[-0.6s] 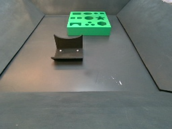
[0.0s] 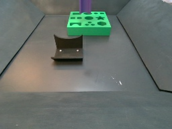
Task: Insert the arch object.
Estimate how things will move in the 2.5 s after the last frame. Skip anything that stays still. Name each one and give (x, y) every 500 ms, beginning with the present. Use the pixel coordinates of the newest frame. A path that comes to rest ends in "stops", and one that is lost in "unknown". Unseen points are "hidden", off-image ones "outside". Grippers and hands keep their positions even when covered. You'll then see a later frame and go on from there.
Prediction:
purple arch peg: (85, 6) (81, 10) (76, 12) (75, 12) (76, 12) (73, 12)

